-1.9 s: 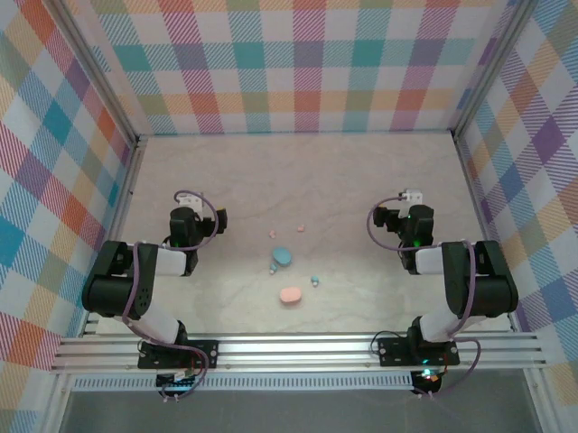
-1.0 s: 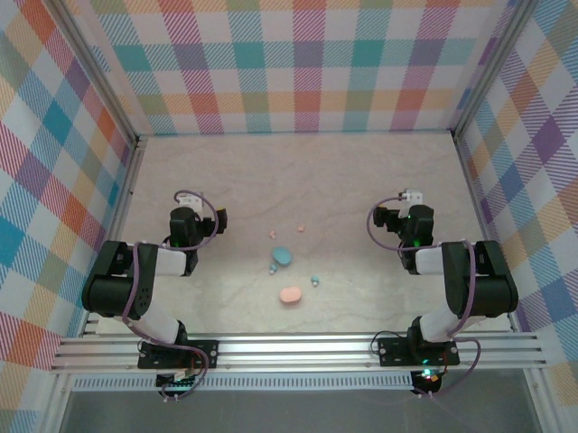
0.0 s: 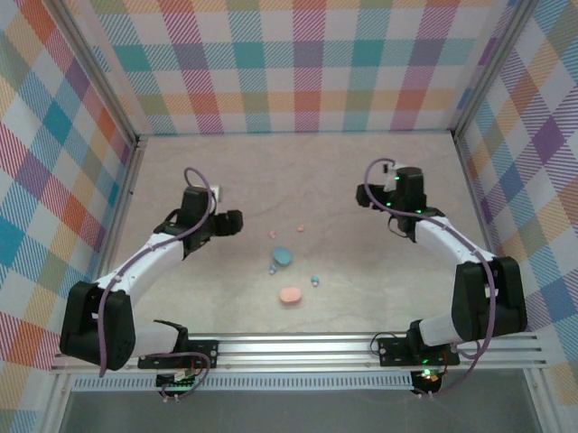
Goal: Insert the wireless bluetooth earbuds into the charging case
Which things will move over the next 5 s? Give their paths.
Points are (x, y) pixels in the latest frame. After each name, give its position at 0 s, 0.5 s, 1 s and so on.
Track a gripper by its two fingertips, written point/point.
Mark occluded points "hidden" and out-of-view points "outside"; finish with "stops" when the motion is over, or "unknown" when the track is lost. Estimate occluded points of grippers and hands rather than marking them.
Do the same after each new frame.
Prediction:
blue charging case: (282, 256) (282, 256) (282, 256) hidden hidden (282, 256) hidden hidden hidden (309, 232) (317, 235)
robot's left gripper: (214, 220)/(237, 219) (232, 254)/(252, 252) (234, 257)/(254, 255) (233, 260)/(253, 257) (232, 259)/(253, 257) (240, 261)/(256, 252) (279, 260)/(292, 251) (277, 262)/(289, 256) (282, 254)/(294, 254) (301, 240)/(309, 247) (309, 242)/(315, 250)
robot's right gripper: (361, 190)/(386, 191) (292, 247)/(304, 241) (279, 259)/(293, 247) (277, 268)/(290, 255) (278, 261)/(289, 251) (289, 246)/(308, 240) (322, 245)/(342, 242) (322, 244)/(342, 242) (326, 220)/(341, 227) (328, 208)/(336, 217) (319, 220)/(326, 229)

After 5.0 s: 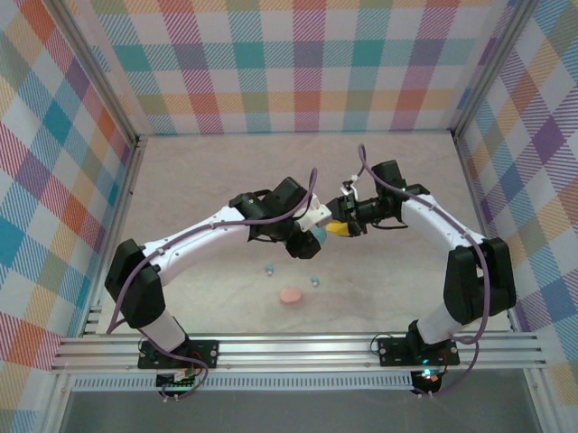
blue charging case: (317, 235) (317, 235) (315, 231) (315, 219) (317, 201) (318, 185) stops
robot's left gripper: (309, 242)/(315, 250) (309, 240)/(315, 249) (310, 238)/(317, 247) (282, 214)/(303, 234) (291, 189)/(309, 209) (305, 188)/(316, 203) (308, 185)/(317, 199) stops
robot's right gripper: (319, 220)/(327, 229) (319, 228)/(321, 232) (316, 232)/(318, 235) (313, 204)/(315, 208) (322, 184)/(323, 189) (322, 181)/(322, 187) (319, 179)/(319, 185) stops

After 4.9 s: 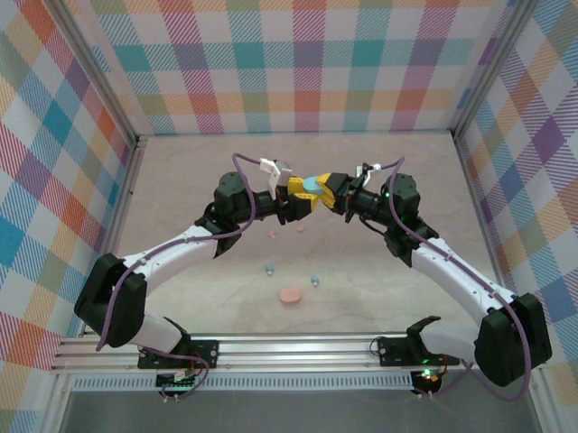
blue charging case: (314, 185) (314, 185) (314, 185) (314, 185) (305, 188) (290, 195) (289, 203) (288, 210) stops
robot's left gripper: (309, 185)/(317, 197) (311, 188)/(316, 196) (311, 185)/(317, 196) (313, 187)/(317, 194) (302, 186)/(306, 195) (268, 202)/(274, 212) (268, 216)/(274, 225) (281, 213)/(285, 223) stops
robot's right gripper: (317, 182)/(317, 187) (318, 181)/(317, 187) (317, 182)/(317, 187) (318, 179)/(317, 188) (330, 173)/(332, 190) (327, 182)/(337, 177) (321, 209)/(328, 190) (308, 223)/(314, 199) (293, 225)/(300, 199) (293, 220)/(300, 193) (293, 220)/(301, 193)

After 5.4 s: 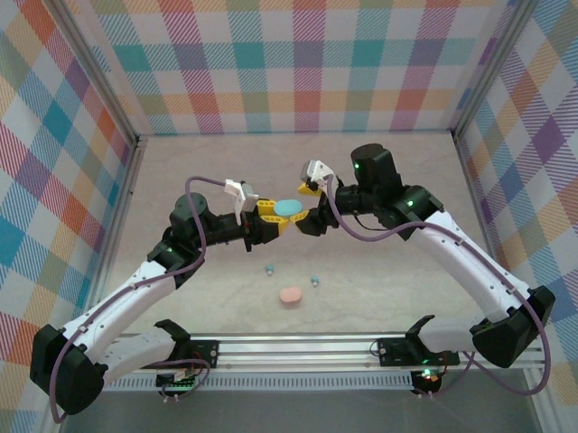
blue charging case: (288, 208) (286, 207) (283, 204) (284, 209) (287, 215) stops
robot's left gripper: (284, 210)/(287, 219) (282, 209)/(286, 218) (280, 208)/(285, 217) (281, 211)/(285, 219) (285, 215)/(287, 224) (287, 221)/(288, 231) stops
robot's right gripper: (292, 218)/(300, 193) (290, 212)/(298, 186) (288, 209)/(297, 183) (292, 193)/(304, 170) (308, 226)/(314, 193) (300, 227)/(299, 200) (296, 227)/(295, 204) (294, 226)/(295, 202) (294, 229)/(295, 210) (294, 224)/(295, 213) (293, 207)/(297, 196)

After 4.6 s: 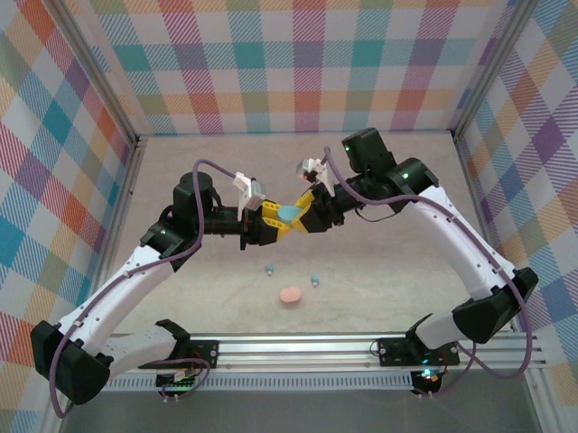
blue charging case: (292, 215) (292, 216) (293, 219) (287, 227) (282, 225) (274, 225) (266, 226) (262, 228) (272, 230) (276, 227) (279, 223)
robot's left gripper: (289, 219)/(290, 229) (289, 223)/(290, 232) (288, 225)/(290, 235) (282, 234)/(286, 242) (278, 234)/(282, 240) (266, 233)/(271, 240) (256, 227)/(262, 235) (256, 231)/(261, 238) (265, 233)/(270, 240) (275, 230)/(279, 237) (275, 223)/(279, 229)
robot's right gripper: (294, 223)/(295, 213) (293, 205)/(299, 194) (294, 199)/(303, 185) (314, 192)/(327, 188) (328, 257)/(337, 258) (297, 265)/(304, 264) (265, 263)/(272, 259) (265, 271)/(274, 265) (293, 237)/(307, 223) (289, 238)/(300, 214) (286, 221)/(300, 201)

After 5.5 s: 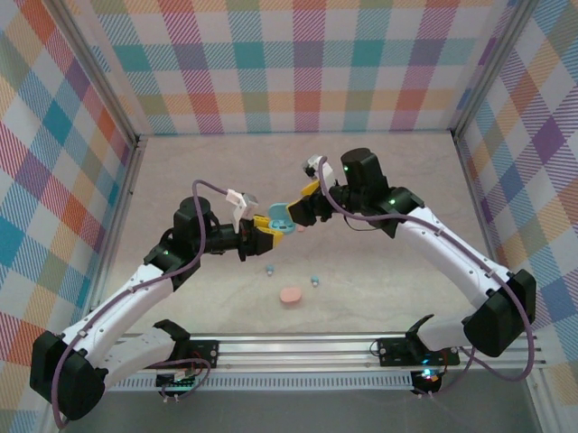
robot's left gripper: (278, 228)/(282, 235) (284, 228)/(287, 236) (280, 228)/(284, 235) (279, 232)/(283, 239) (277, 233)/(281, 239) (272, 233)/(277, 240) (268, 234)/(273, 241) (267, 233)/(272, 240) (266, 233)/(272, 240) (268, 229)/(273, 235) (268, 228)/(273, 234)
robot's right gripper: (288, 208)/(302, 193) (289, 212)/(297, 205) (291, 210)/(303, 202) (328, 219)/(345, 217) (326, 270)/(337, 269) (317, 278)/(326, 275) (310, 277)/(317, 274) (310, 280)/(318, 277) (317, 280)/(323, 278) (330, 248)/(338, 247) (325, 274)/(335, 275)

